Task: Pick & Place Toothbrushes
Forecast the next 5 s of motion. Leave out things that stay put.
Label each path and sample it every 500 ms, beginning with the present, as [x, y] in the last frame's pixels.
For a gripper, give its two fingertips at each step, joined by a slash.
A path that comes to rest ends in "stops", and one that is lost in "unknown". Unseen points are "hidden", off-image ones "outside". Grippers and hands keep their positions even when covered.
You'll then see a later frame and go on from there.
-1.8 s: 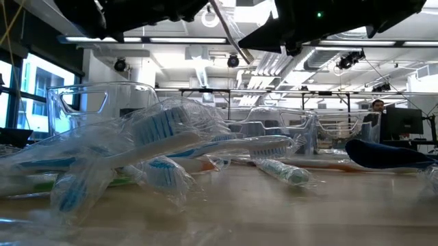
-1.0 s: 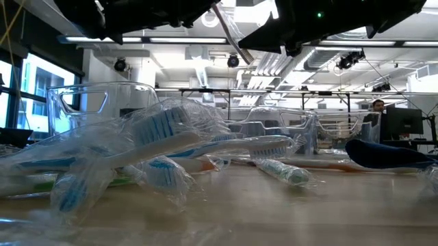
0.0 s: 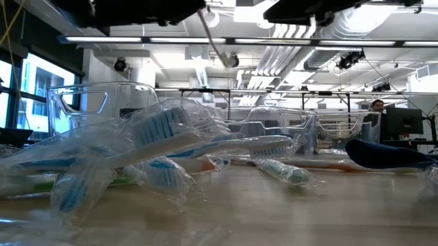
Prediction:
wrapped white toothbrush: [213, 38] [153, 58] [127, 90] [115, 111] [114, 120] hidden hidden hidden hidden hidden hidden
robot's left gripper: [204, 5]/[203, 4] [159, 52]/[160, 52] [132, 87]/[133, 88] [126, 115]/[127, 116] [129, 114]/[132, 118] [141, 112]/[142, 112] [145, 89]/[145, 89] [149, 35]/[149, 35] [146, 28]/[146, 28] stops
robot's right gripper: [265, 17]/[270, 20] [271, 27]/[275, 30] [267, 35]/[271, 38] [268, 41]/[272, 44] [268, 41]/[272, 44] [268, 41]/[272, 44] [268, 41]/[272, 44] [269, 44]/[273, 47] [305, 94]/[304, 98] [324, 113]/[323, 118] [340, 161]/[337, 160]

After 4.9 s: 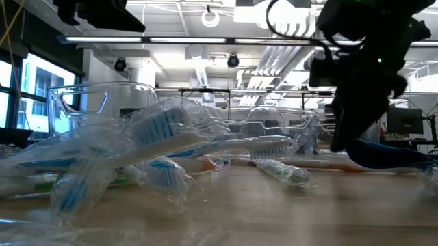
wrapped orange and white toothbrush: [341, 166] [342, 166] [342, 166] [341, 167] [331, 151] [307, 110] [274, 64] [254, 30] [249, 42] [245, 45] [244, 44]
robot's left gripper: [145, 30]/[145, 30] [144, 31]/[144, 31] [144, 31]/[144, 31] [144, 31]/[144, 31] [144, 31]/[144, 31] [146, 29]/[146, 29] [154, 34]/[154, 34] [173, 33]/[173, 33] [197, 36]/[197, 34] [208, 30]/[206, 21] [226, 34]/[225, 25]
robot's right gripper: [336, 152]/[334, 152] [338, 171]/[335, 171] [342, 178]/[341, 177] [341, 178]/[341, 178] [328, 156]/[328, 156] [304, 103]/[304, 103] [271, 57]/[271, 57] [257, 24]/[257, 24] [251, 41]/[251, 41] [247, 43]/[247, 43] [247, 41]/[247, 41]

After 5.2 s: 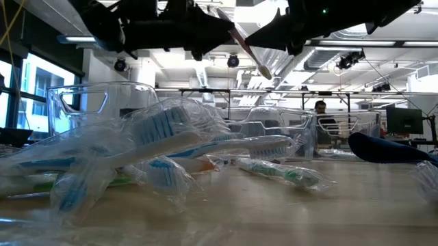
wrapped orange and white toothbrush: [244, 44] [245, 46] [244, 46] [244, 47] [238, 46] [209, 46] [161, 73] [128, 94] [123, 101] hidden hidden
robot's left gripper: [233, 34]/[233, 25] [236, 29]/[235, 21] [235, 26]/[235, 24] [235, 26]/[235, 25] [233, 27]/[233, 27] [203, 27]/[203, 26] [154, 59]/[155, 60] [135, 84]/[136, 85] [128, 103]/[129, 104] [133, 118]/[133, 118] [132, 124]/[132, 124]
robot's right gripper: [247, 42]/[247, 42] [248, 45]/[248, 45] [248, 45]/[248, 45] [247, 44]/[248, 44] [251, 28]/[253, 34] [268, 26]/[267, 33] [269, 38]/[269, 43] stops

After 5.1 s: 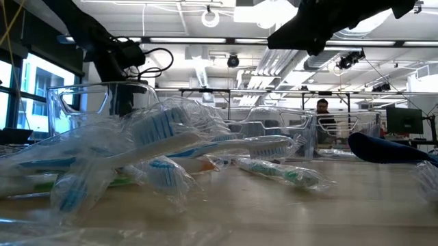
robot's left gripper: [132, 124]/[132, 125] [139, 121]/[139, 124] [144, 108]/[144, 108] [149, 74]/[149, 74] [154, 43]/[154, 43] [145, 58]/[145, 58] [157, 40]/[157, 40] [155, 39]/[155, 39] [154, 43]/[154, 43] [152, 47]/[152, 47] [145, 36]/[145, 36]
robot's right gripper: [269, 42]/[269, 46] [269, 42]/[269, 46] [269, 42]/[269, 46] [269, 42]/[269, 46] [269, 42]/[269, 46] [269, 43]/[270, 47] [269, 42]/[269, 46] [267, 33]/[267, 38] outside/[266, 4] outside [234, 36]/[234, 36]

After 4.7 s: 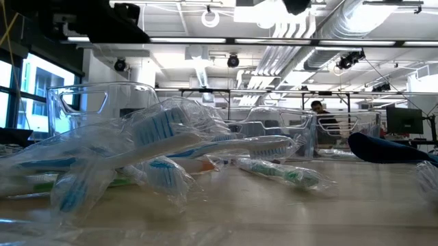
wrapped blue and white toothbrush: [152, 150] [152, 150] [152, 150] [152, 150] [152, 150] [152, 150] [150, 151] [146, 150] [142, 148] [139, 144] [127, 80]
wrapped blue-bristled toothbrush: [140, 169] [140, 169] [140, 169] [140, 169] [140, 169] [140, 169] [146, 171] [149, 171] [151, 171] [163, 172] [175, 173]
robot's left gripper: [148, 39]/[148, 39] [145, 36]/[145, 36] [145, 37]/[145, 37] [145, 37]/[145, 37] [145, 37]/[145, 37] [144, 38]/[144, 38] [140, 46]/[140, 46] stops
robot's right gripper: outside [233, 70]/[233, 71] [230, 98]/[230, 98] [234, 106]/[234, 107] [235, 103]/[234, 109] [228, 124]/[228, 128] [225, 142]/[225, 145] [222, 153]/[222, 155] [211, 138]/[211, 139] [212, 138]/[212, 139] [214, 91]/[214, 92]

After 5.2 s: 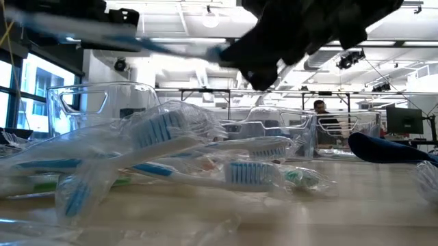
wrapped blue and white toothbrush: [120, 39] [154, 0] [168, 1] hidden hidden hidden hidden hidden hidden hidden hidden
robot's left gripper: [140, 48]/[140, 48] [142, 44]/[142, 44] [158, 48]/[157, 48] [171, 22]/[166, 18] outside outside outside outside outside outside outside
robot's right gripper: [223, 58]/[223, 59] [234, 14]/[233, 15] [244, 16]/[244, 17] [246, 2]/[246, 3] outside outside outside outside outside outside outside

